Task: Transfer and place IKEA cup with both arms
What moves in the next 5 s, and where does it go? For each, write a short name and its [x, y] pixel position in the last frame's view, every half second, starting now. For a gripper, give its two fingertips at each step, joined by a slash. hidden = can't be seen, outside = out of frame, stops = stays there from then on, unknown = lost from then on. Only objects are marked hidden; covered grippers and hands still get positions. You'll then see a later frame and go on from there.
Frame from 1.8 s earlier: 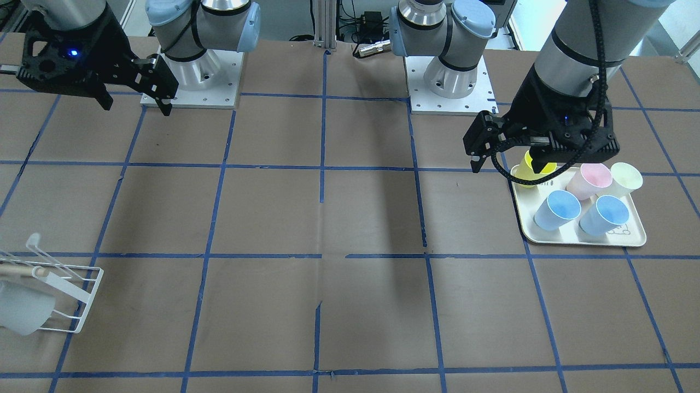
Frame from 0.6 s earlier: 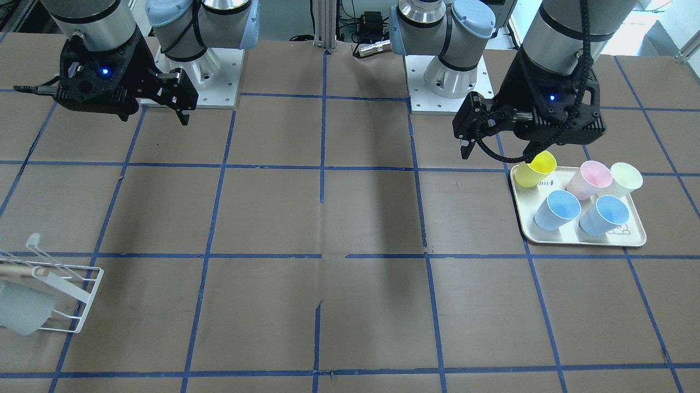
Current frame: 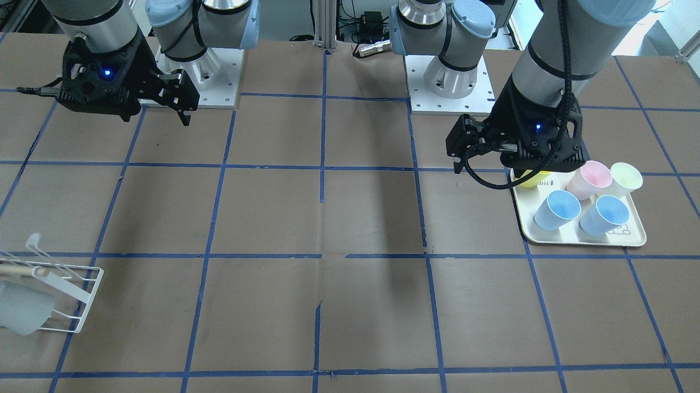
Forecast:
robot's right gripper: [188, 122]/[135, 118] [186, 123]/[133, 119] [162, 137]/[106, 131] [84, 192]/[22, 189] [10, 252]/outside outside [6, 291]/outside [19, 297]/outside [30, 292]/outside [38, 289]/outside [41, 287]/outside

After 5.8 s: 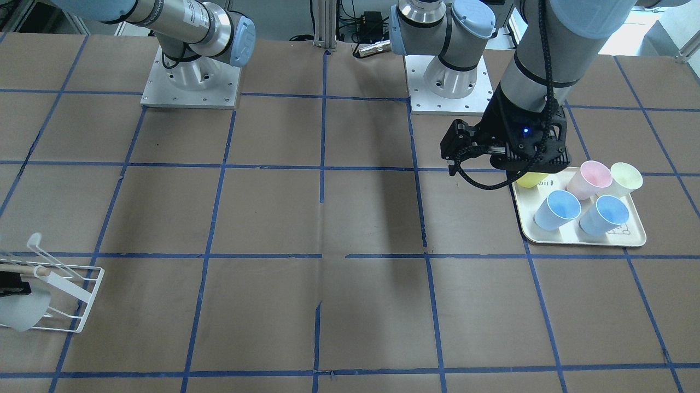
grey cup: [16, 303] [11, 296] [6, 288] [0, 280] [95, 233] [195, 183] [295, 134] [309, 120] [313, 111] [318, 101] [318, 98]
robot's left gripper: [506, 175]/[454, 171] [506, 175]/[454, 172] [506, 176]/[454, 172] [507, 178]/[455, 174] [496, 177]/[445, 171] [463, 174]/[420, 158] [421, 142]/[385, 105] [383, 133]/[359, 77] [362, 120]/[346, 57] [335, 101]/[322, 35] [322, 95]/[308, 28]
robot's right gripper: [33, 285]/outside [21, 283]/outside outside [2, 259]/outside [149, 222]/[124, 246] [250, 157]/[236, 175] [299, 116]/[285, 125] [312, 102]/[297, 109] [313, 93]/[298, 99] [313, 88]/[298, 93] [314, 82]/[299, 87]

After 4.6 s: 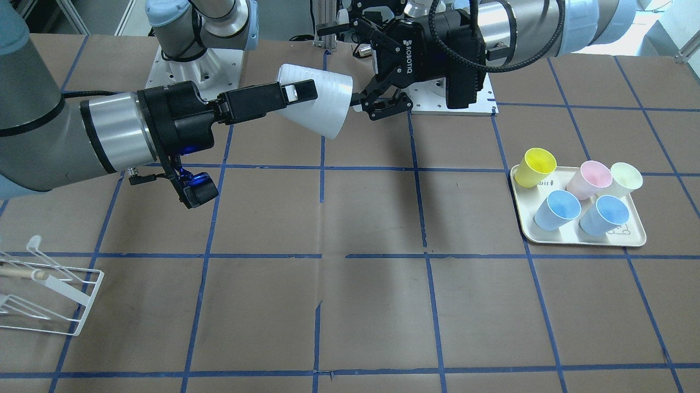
grey cup: [318, 99] [318, 98] [318, 96] [318, 94] [318, 93] [318, 91] [321, 93] [327, 98] [333, 104] [372, 119] [462, 148]
robot's left gripper: [331, 100]/[318, 34] [322, 94]/[308, 26] [321, 85]/[307, 12] [319, 84]/[305, 16] [315, 83]/[303, 27] [312, 84]/[303, 48] [308, 78]/[303, 59] [306, 68]/[303, 61] [308, 62]/[306, 55] [342, 123]/[339, 118] [429, 175]/[425, 174]
robot's right gripper: [314, 87]/[299, 91] [314, 82]/[299, 87] [314, 82]/[299, 87] [314, 81]/[299, 86] [313, 80]/[298, 85] [313, 79]/[298, 83] [313, 78]/[297, 82] [308, 78]/[290, 83] [282, 84]/[267, 86] [231, 87]/[223, 88] [205, 111]/[191, 112]

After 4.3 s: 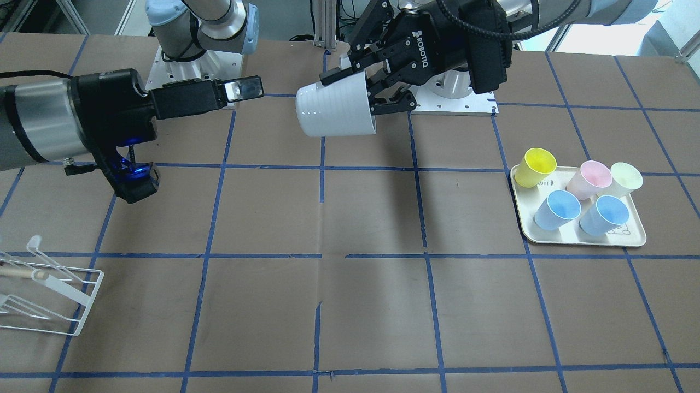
grey cup: [337, 107] [426, 137] [515, 166] [561, 167] [593, 161] [629, 161] [665, 179] [666, 193] [667, 207] [655, 216] [638, 223]
robot's left gripper: [324, 90]/[322, 84] [388, 165]/[385, 163] [490, 173]/[485, 172] [577, 159]/[573, 158] [592, 152]/[589, 151] [606, 158]/[603, 157] [650, 177]/[646, 176] [660, 201]/[656, 199] [654, 207]/[651, 206] [651, 212]/[639, 206] [669, 209]/[650, 202]
robot's right gripper: [259, 84]/[248, 84] [210, 92]/[202, 94] [184, 140]/[152, 135] [126, 176]/[75, 161] [135, 216]/[78, 196] [152, 239]/[99, 218] [165, 177]/[114, 158] [187, 134]/[138, 120] [193, 131]/[143, 122] [180, 129]/[129, 122] [169, 123]/[117, 116]

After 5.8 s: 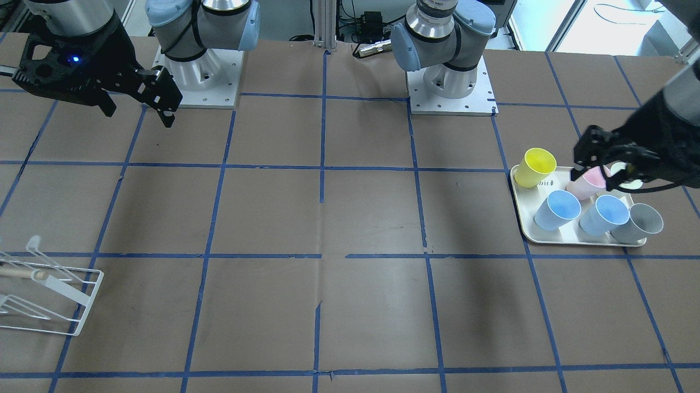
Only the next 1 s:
robot's left gripper: [608, 188]/[577, 179] [495, 145]/[449, 141] [498, 118]/[444, 116]
robot's right gripper: [171, 123]/[119, 114] [180, 118]/[128, 111] [184, 116]/[132, 109]

